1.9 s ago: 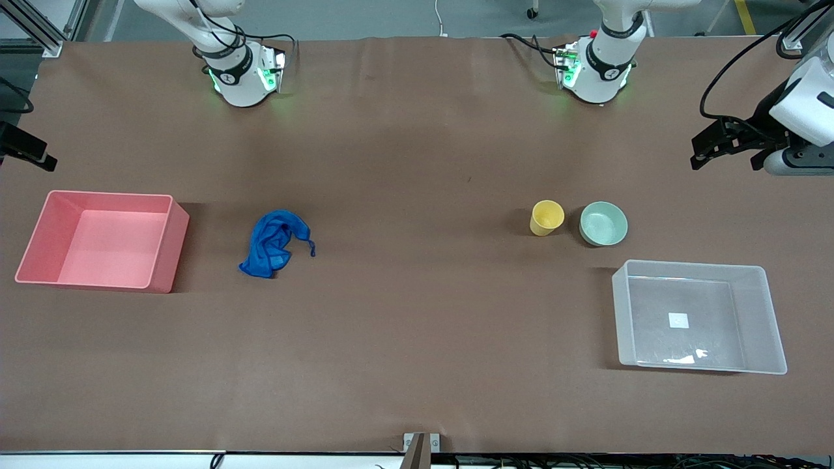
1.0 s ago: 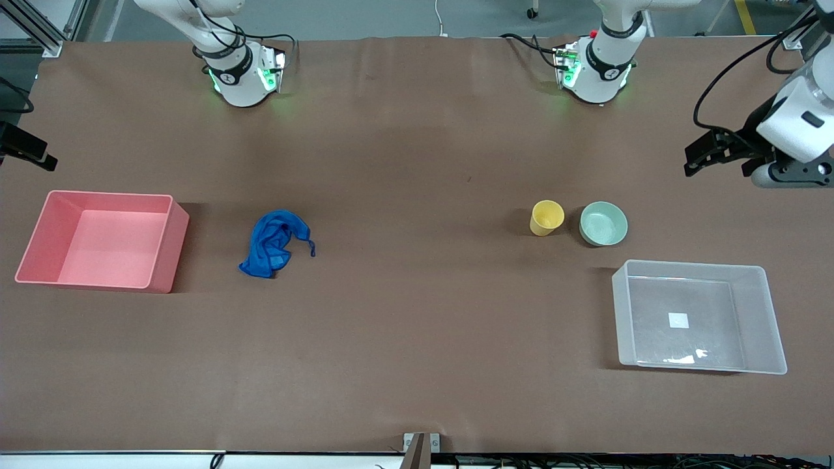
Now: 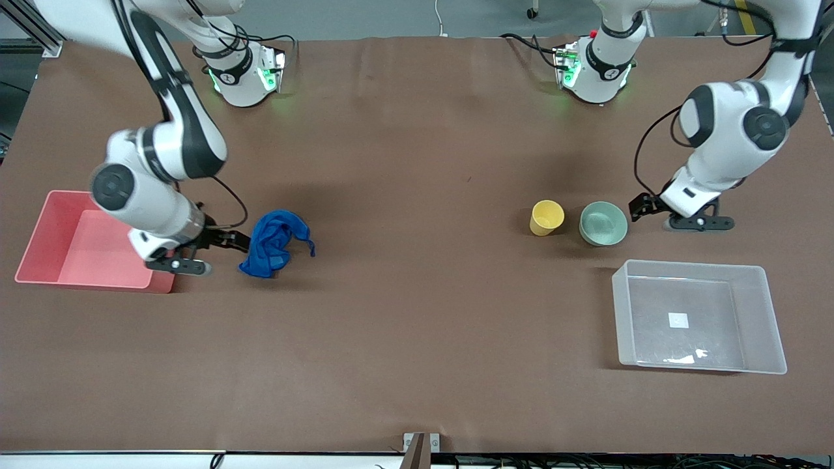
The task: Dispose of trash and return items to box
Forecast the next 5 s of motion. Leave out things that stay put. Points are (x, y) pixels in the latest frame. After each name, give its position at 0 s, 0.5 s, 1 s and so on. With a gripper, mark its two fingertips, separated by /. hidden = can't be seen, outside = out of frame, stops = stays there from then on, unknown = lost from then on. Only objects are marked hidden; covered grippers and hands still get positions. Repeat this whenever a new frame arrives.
blue cloth: (274, 244) (274, 244) (274, 241) (248, 236) (152, 227) (77, 227) (106, 233) (123, 237) (140, 241) stops
mint green bowl: (603, 224) (603, 224) (608, 225) (629, 219) (669, 252) (684, 303) (684, 316) (675, 321) (666, 325) stops
robot's left gripper: (634, 219)/(670, 220) (617, 226)/(645, 226) (623, 231)/(630, 231) (640, 228)/(642, 228) (706, 246)/(707, 246) (707, 306)/(708, 306) (702, 321)/(704, 321) (688, 325)/(692, 325) (701, 323)/(729, 324) (705, 256)/(754, 261) (626, 186)/(671, 190)
robot's right gripper: (209, 245)/(245, 248) (237, 253)/(268, 256) (251, 251)/(266, 254) (242, 247)/(248, 248) (133, 239)/(141, 240) (40, 238)/(48, 238) (101, 243)/(107, 243) (114, 243)/(135, 243) (51, 229)/(95, 234) outside/(46, 178) outside/(37, 167)

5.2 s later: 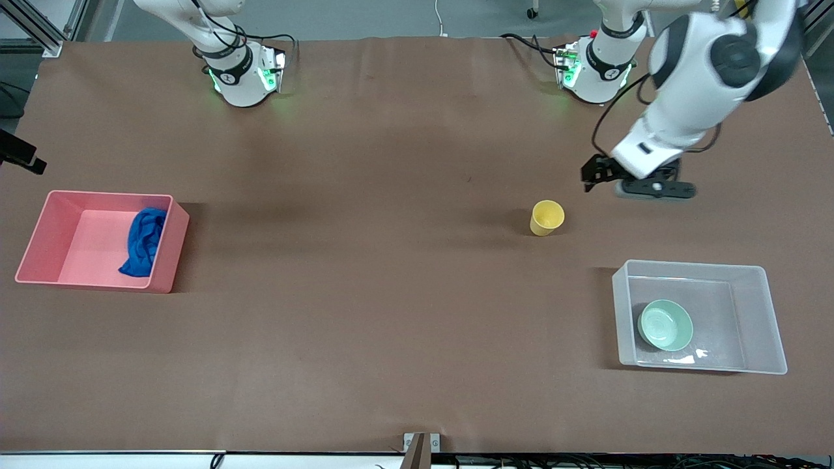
yellow cup: (546, 218) (546, 218) (564, 222) (587, 229) (625, 251) (679, 299) (685, 311) (677, 316) stops
robot's left gripper: (587, 189)/(628, 193) (559, 207)/(591, 210) (548, 216)/(566, 218) (559, 221)/(560, 221) (651, 249)/(652, 249) (695, 305)/(696, 305) (696, 314)/(698, 314) (688, 318)/(699, 319) (713, 316)/(756, 320) (728, 228)/(784, 230) (744, 153)/(807, 156)

